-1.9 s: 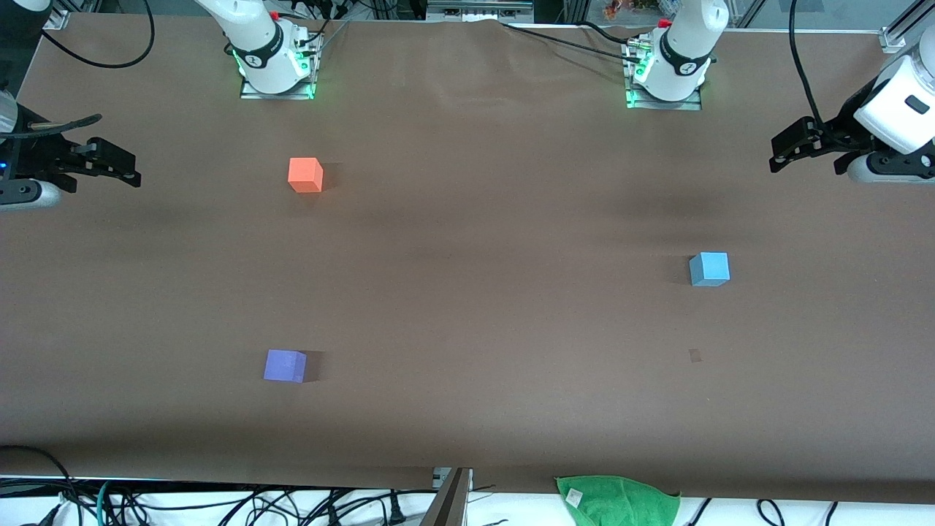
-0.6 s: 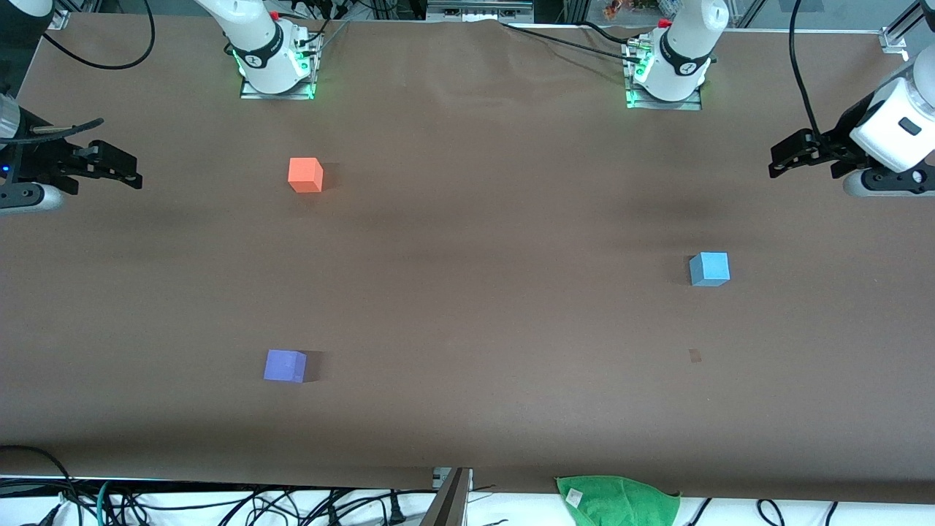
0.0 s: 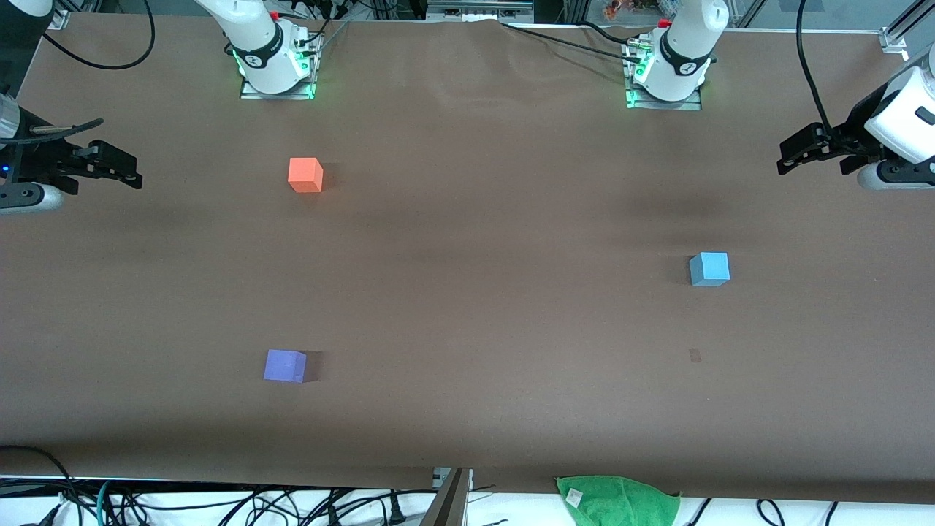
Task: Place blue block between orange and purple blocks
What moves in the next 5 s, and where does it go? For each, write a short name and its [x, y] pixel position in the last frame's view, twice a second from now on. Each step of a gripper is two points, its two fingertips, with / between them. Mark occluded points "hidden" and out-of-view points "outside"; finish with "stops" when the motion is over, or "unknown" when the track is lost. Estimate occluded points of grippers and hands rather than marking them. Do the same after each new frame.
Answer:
light blue block: [710, 269] [710, 269] [710, 269] [710, 269] [710, 269] [710, 269] [713, 275] [667, 273] [570, 259] hidden hidden
robot's left gripper: [781, 168]/[839, 167] [777, 171]/[834, 170] [761, 198]/[814, 198] [730, 258]/[774, 259] [705, 275]/[744, 275] [692, 271]/[729, 271] [696, 274]/[718, 274] [691, 280]/[716, 281] [579, 262]/[606, 261] [463, 246]/[487, 247] [455, 247]/[477, 248]

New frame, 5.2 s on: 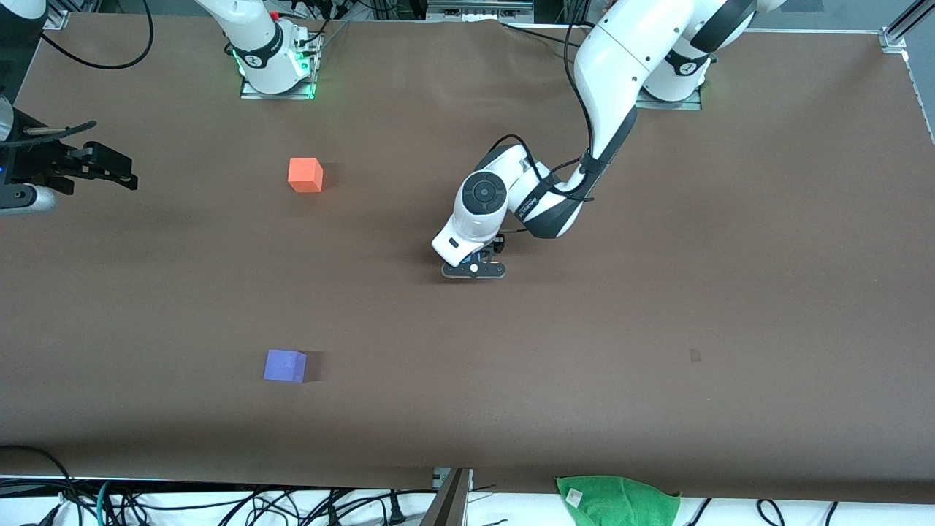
light blue block: hidden [466, 250] [466, 250] [466, 250] [466, 250] [466, 250] [466, 250] [466, 250] [466, 250] [454, 253] [428, 260]
robot's left gripper: [451, 250]/[481, 251] [462, 250]/[503, 247] [561, 235]/[611, 229] [704, 277]/[753, 269] [714, 270]/[764, 262] [754, 194]/[809, 197] [756, 197]/[814, 202] [774, 207]/[831, 210] stops
robot's right gripper: [74, 188]/[132, 184] [88, 200]/[144, 195] [108, 217]/[161, 213] [215, 240]/[266, 241] [375, 258]/[419, 264] [425, 257]/[466, 262] [444, 251]/[483, 254] [448, 246]/[486, 249] [449, 245]/[486, 247] [455, 248]/[478, 250] [409, 255]/[434, 256]

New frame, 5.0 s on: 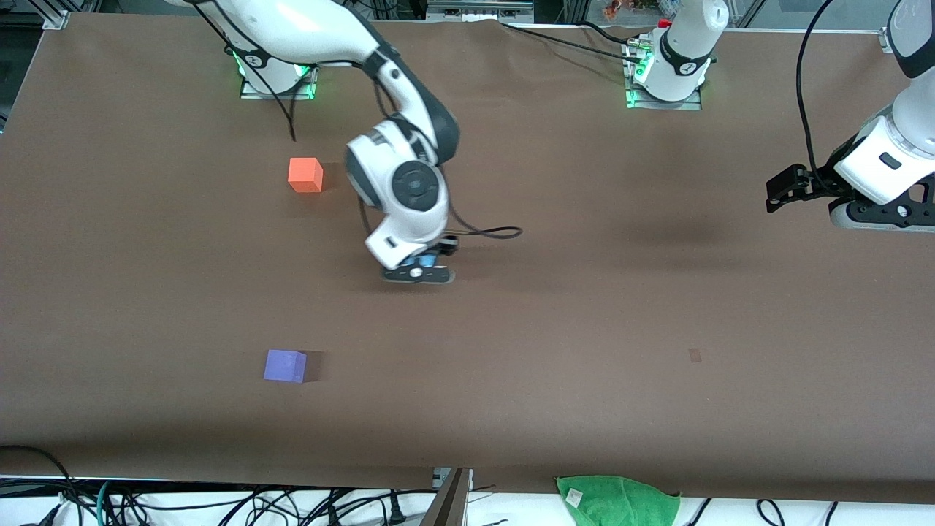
light blue block: [430, 260] [315, 275] [288, 280] [295, 269] stops
robot's right gripper: [411, 255]/[436, 256] [298, 266]/[326, 266] [271, 276]/[297, 278] [276, 265]/[299, 268] [284, 260]/[307, 260] [274, 262]/[310, 261] [206, 254]/[254, 251] [151, 220]/[205, 218] [145, 204]/[200, 200] [61, 158]/[125, 157] [69, 155]/[132, 154]

